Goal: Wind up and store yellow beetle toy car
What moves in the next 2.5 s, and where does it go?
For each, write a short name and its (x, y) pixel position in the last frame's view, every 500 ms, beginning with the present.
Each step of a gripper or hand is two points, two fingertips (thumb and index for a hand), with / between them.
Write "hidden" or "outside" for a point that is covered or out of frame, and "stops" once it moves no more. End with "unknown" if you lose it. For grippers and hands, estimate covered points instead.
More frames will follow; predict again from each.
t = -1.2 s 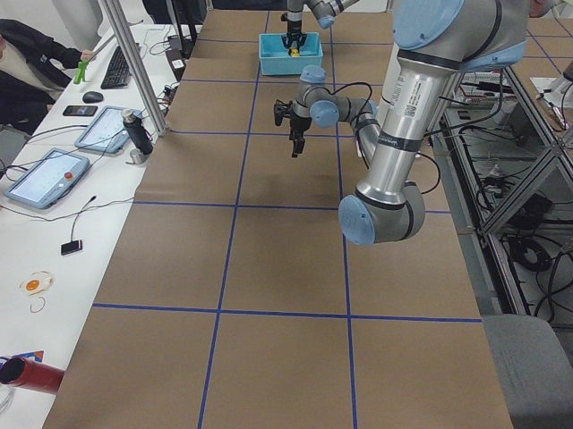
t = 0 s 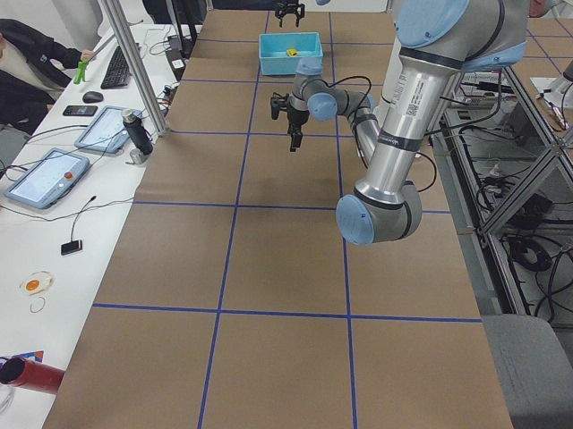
person's right hand: outside outside outside outside (79, 80)/(84, 84) (93, 86)/(100, 91)
person's left hand: (89, 54)/(92, 57) (89, 54)/(92, 57) (89, 54)/(92, 57) (89, 53)/(92, 57) (89, 53)/(93, 57) (73, 67)/(72, 75)
robot's left gripper: (291, 152)/(289, 135) (279, 155)/(276, 138) (256, 179)/(256, 161) (233, 209)/(236, 190) (214, 252)/(220, 229) (221, 300)/(228, 273)
robot's right gripper: (281, 29)/(296, 28) (283, 22)/(296, 20) (290, 22)/(300, 18) (295, 24)/(301, 18) (300, 25)/(302, 17) (301, 19)/(302, 11)

